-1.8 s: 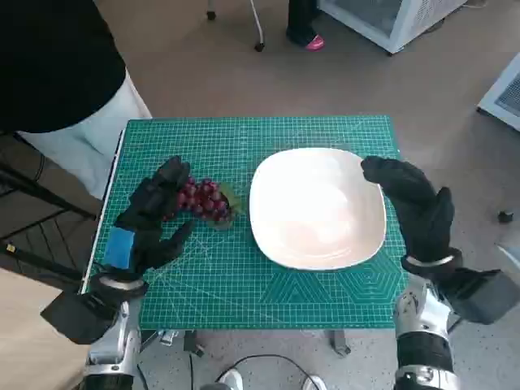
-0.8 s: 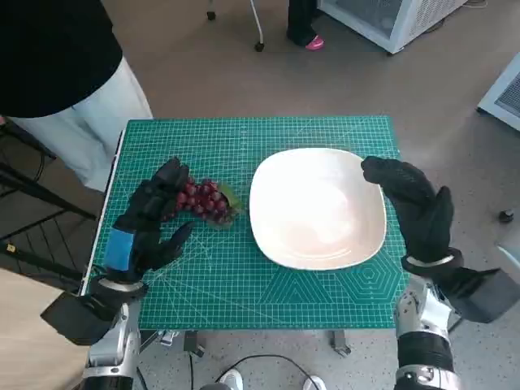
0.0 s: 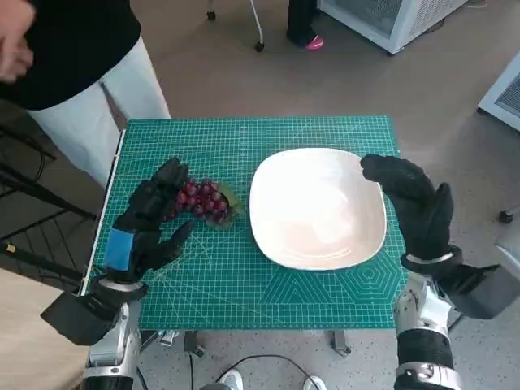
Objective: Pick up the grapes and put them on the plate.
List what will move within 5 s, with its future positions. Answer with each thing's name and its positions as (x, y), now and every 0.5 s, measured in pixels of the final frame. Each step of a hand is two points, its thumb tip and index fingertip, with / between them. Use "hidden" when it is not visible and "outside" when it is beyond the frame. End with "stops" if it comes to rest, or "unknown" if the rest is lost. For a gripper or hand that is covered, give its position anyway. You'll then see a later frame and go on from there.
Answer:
left robot hand: (191, 223)/(186, 167) (191, 221)/(186, 165) (193, 217)/(186, 155) (198, 208)/(188, 129) (199, 209)/(201, 134) (202, 210)/(207, 146) (205, 213)/(204, 156) (207, 218)/(204, 164) (216, 224)/(214, 172) (224, 228)/(226, 175) (221, 225)/(225, 177)
human hand: (28, 55)/(10, 76) (32, 47)/(15, 64) (34, 42)/(20, 57) (34, 46)/(21, 63) (29, 42)/(16, 59) (24, 40)/(11, 57) (25, 39)/(12, 57) (28, 39)/(15, 56) (28, 40)/(15, 57) stops

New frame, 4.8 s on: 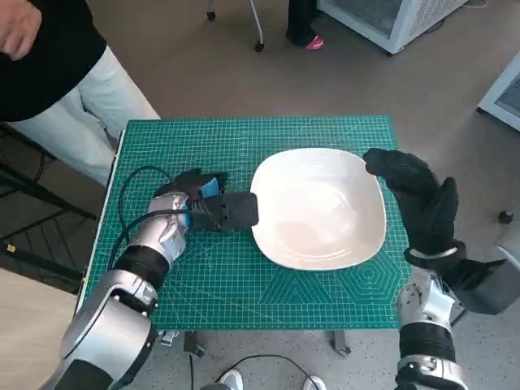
bunch of red grapes: (200, 202) (201, 202) (201, 201) (201, 200) (201, 199) (201, 199) (198, 195) (192, 183) (187, 172) (187, 175) (202, 176)
left robot hand: (223, 227)/(227, 176) (219, 223)/(224, 178) (214, 219)/(221, 180) (213, 216)/(220, 181) (212, 215)/(219, 182) (210, 214)/(218, 183) (207, 211)/(215, 177) (201, 196)/(209, 161) (195, 184)/(202, 148) (193, 185)/(201, 150) (208, 188)/(216, 151)
right robot hand: (450, 179)/(366, 155) (449, 179)/(365, 155) (449, 179)/(365, 155) (448, 179)/(364, 155) (448, 179)/(364, 156) (447, 179)/(364, 156) (445, 179)/(362, 156) (444, 177)/(360, 154) (441, 175)/(358, 153) (436, 174)/(353, 153) (435, 173)/(353, 153)

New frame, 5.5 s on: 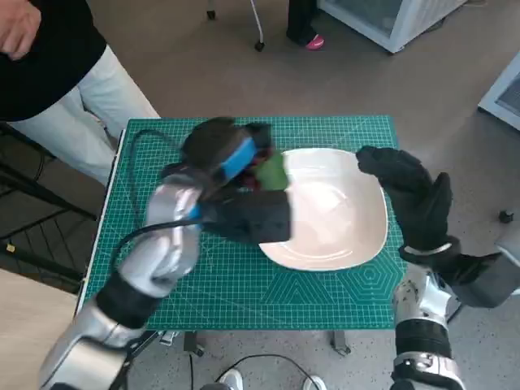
bunch of red grapes: (253, 171) (292, 173) (313, 179) (321, 183) (320, 184) (320, 200) (318, 220) stops
left robot hand: (257, 185)/(270, 145) (295, 189)/(312, 149) (317, 194)/(334, 157) (324, 200)/(344, 164) (323, 201)/(344, 163) (327, 210)/(348, 164) (322, 209)/(351, 160) (306, 194)/(329, 134) (274, 178)/(278, 107) (234, 181)/(221, 112) (215, 195)/(201, 131)
right robot hand: (444, 174)/(359, 153) (456, 179)/(369, 155) (462, 183)/(375, 155) (467, 183)/(379, 155) (464, 183)/(377, 155) (462, 183)/(375, 156) (460, 182)/(374, 156) (458, 180)/(373, 155) (455, 177)/(370, 152) (449, 174)/(365, 149) (448, 175)/(364, 150)

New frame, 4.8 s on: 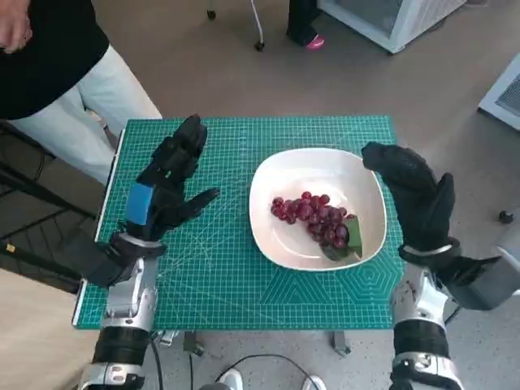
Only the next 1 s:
left robot hand: (218, 192)/(204, 128) (211, 200)/(196, 136) (205, 209)/(188, 144)
human hand: (28, 34)/(11, 51) (21, 50)/(14, 71) (14, 66)/(18, 91)

